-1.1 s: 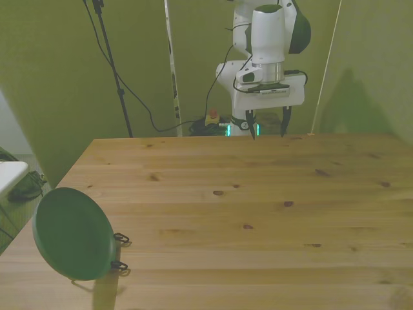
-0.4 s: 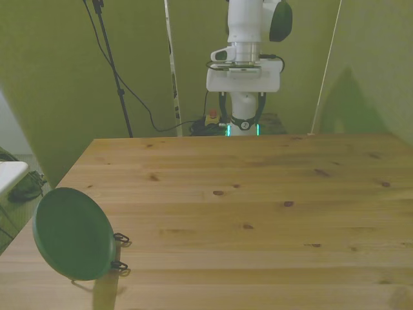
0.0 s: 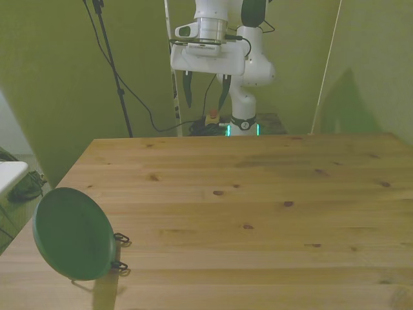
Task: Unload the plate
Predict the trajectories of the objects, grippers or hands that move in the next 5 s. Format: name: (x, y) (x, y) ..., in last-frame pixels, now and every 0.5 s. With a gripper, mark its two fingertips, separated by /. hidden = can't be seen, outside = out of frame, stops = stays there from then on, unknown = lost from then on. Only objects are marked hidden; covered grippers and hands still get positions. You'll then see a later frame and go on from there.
gripper: (192, 104)/(219, 108) (157, 101)/(184, 108) (101, 100)/(127, 110) (74, 107)/(100, 116) (47, 139)/(74, 149) (47, 169)/(75, 181) (42, 178)/(71, 195) (40, 181)/(71, 200) (41, 189)/(66, 205) (48, 197)/(57, 203) (49, 198)/(49, 198)

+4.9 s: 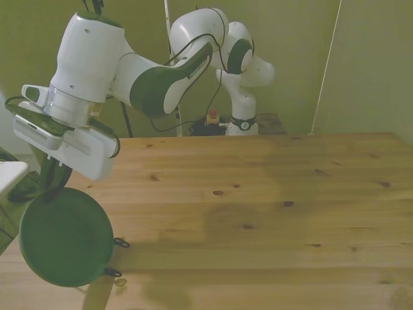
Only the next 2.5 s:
green plate: (66, 237) (85, 216) (208, 186) (229, 195) (217, 207) (212, 210)
gripper: (49, 198)/(50, 199) (56, 175)/(56, 175) (156, 145)/(156, 145) (196, 176)/(196, 176) (186, 193)/(186, 193) (180, 200)/(180, 200)

